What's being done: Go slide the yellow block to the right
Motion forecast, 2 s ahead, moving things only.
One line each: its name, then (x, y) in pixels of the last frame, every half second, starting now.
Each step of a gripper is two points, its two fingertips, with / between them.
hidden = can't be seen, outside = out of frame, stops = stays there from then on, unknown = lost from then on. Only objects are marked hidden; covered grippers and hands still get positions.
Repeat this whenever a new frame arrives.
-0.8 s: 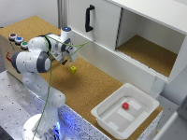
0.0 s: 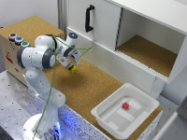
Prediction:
yellow block: (74, 69) (75, 70) (76, 70) (77, 71) (81, 73)
gripper: (72, 62)/(67, 58) (71, 62)/(70, 61) (72, 63)/(72, 63) (75, 66)/(75, 66) (79, 69)/(79, 69)

